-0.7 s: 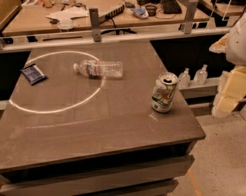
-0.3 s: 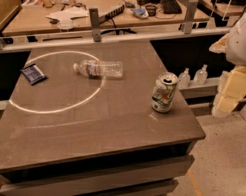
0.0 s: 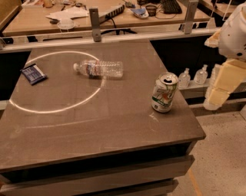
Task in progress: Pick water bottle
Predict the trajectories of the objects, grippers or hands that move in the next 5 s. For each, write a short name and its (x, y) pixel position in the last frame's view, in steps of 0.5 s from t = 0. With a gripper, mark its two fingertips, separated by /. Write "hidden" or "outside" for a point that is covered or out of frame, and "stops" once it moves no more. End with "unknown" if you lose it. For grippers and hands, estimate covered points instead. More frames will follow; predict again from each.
clear plastic water bottle: (99, 69) (99, 69) (99, 69) (99, 69) (99, 69) (99, 69) (99, 69) (99, 69) (99, 69) (100, 67) (103, 59)
robot gripper: (210, 107)/(208, 95) (177, 86)/(176, 75) (157, 79)/(157, 68) (145, 78)/(144, 67) (136, 77)/(136, 67) (130, 76)/(129, 66) (121, 78)/(121, 67) (111, 82)/(111, 68) (106, 81)/(107, 68) (108, 77)/(109, 64) (113, 68)/(114, 56)

